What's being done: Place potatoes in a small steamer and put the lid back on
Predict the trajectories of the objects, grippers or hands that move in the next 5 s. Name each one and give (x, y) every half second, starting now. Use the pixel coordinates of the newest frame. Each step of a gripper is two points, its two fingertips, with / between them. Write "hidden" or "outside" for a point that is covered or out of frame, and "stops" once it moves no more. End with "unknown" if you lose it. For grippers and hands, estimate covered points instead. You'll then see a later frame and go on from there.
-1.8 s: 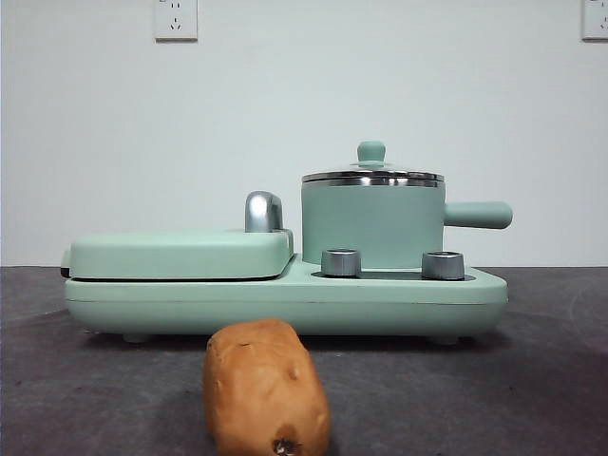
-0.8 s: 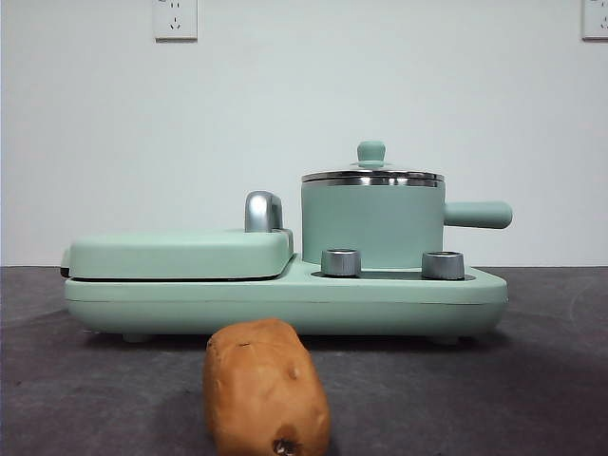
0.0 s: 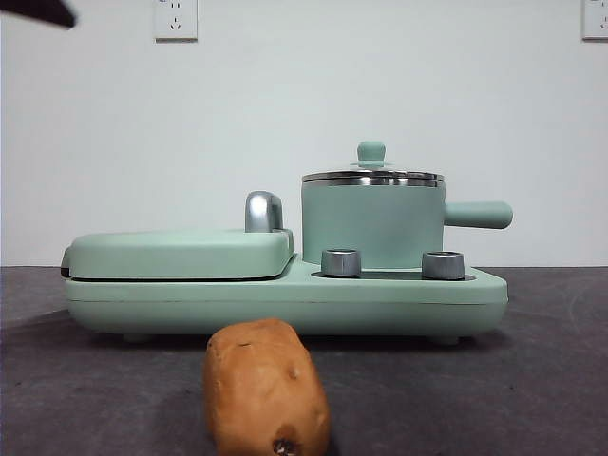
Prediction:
left gripper: (72, 26)/(76, 19) (116, 15)/(120, 8) (148, 12)/(152, 6) (140, 32)/(144, 26) (152, 35)/(156, 28) (227, 65)/(268, 31) (297, 101)/(362, 60) (339, 137)/(404, 116) (349, 151)/(409, 133) (359, 159)/(403, 146) (361, 152)/(391, 144)

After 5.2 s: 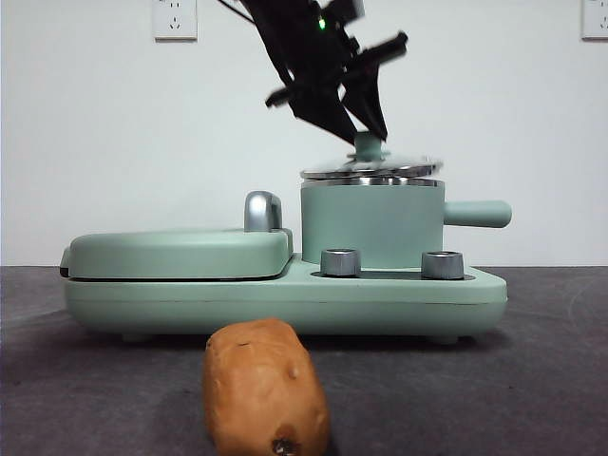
glass lid with green knob: (371, 162) (301, 60) (226, 52) (172, 63) (143, 70) (137, 70) stops
orange-brown potato: (265, 391) (265, 391) (265, 391) (265, 391) (265, 391) (265, 391) (263, 393) (269, 377) (274, 203) (338, 107) (367, 151)
left gripper: (360, 146)/(385, 141) (292, 42)/(318, 33) (219, 29)/(245, 25) (167, 44)/(193, 40) (137, 51)/(163, 47) (131, 52)/(157, 48) stops
right gripper: outside outside (551, 77)/(566, 84) (285, 160)/(416, 210) (158, 288)/(331, 306) (139, 392)/(318, 379) (181, 404)/(308, 385) (210, 376)/(311, 351) (230, 203)/(312, 192) (310, 102)/(367, 102) (344, 147)/(391, 145)

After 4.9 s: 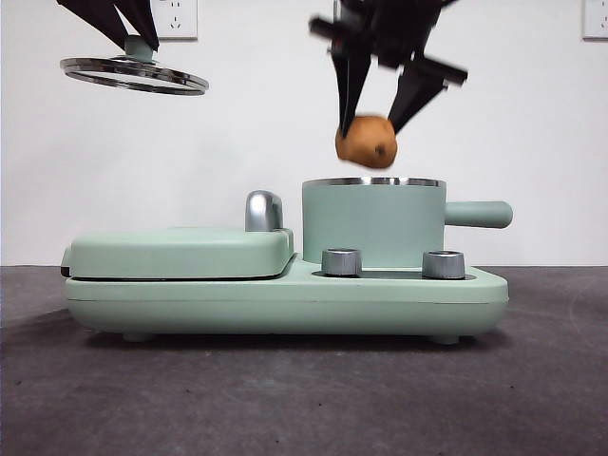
glass lid with green knob: (135, 70) (135, 70) (135, 71) (134, 71) (134, 72) (149, 70) (181, 66) (238, 58) (320, 91) (360, 132) (373, 158)
orange-brown potato: (366, 142) (370, 185) (379, 191) hidden hidden hidden hidden hidden hidden hidden hidden
left gripper: (130, 52)/(156, 50) (130, 52)/(156, 50) (130, 52)/(156, 51) (129, 53)/(156, 51) (129, 54)/(156, 52) (143, 52)/(170, 49) (174, 47)/(202, 43) (228, 37)/(257, 32) (309, 72)/(336, 66) (349, 115)/(376, 109) (363, 141)/(389, 136)
right gripper: (343, 138)/(390, 136) (348, 183)/(392, 182) (357, 189)/(400, 186) (351, 177)/(401, 179) (347, 120)/(405, 129) outside outside outside outside outside outside

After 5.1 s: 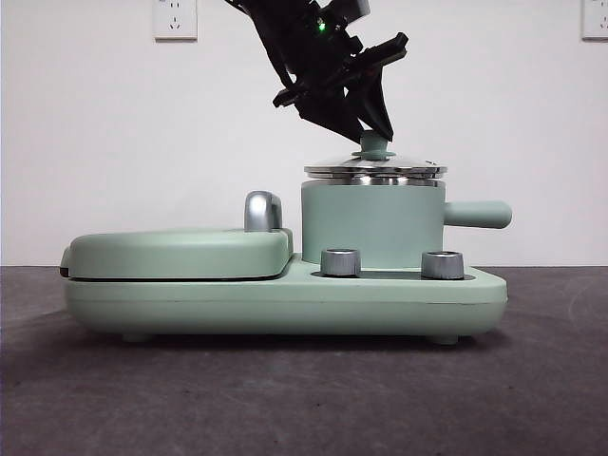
left gripper: (365, 146)/(391, 142) (363, 149)/(389, 145) (362, 153)/(390, 148) (338, 140)/(394, 126) outside outside outside outside outside outside outside

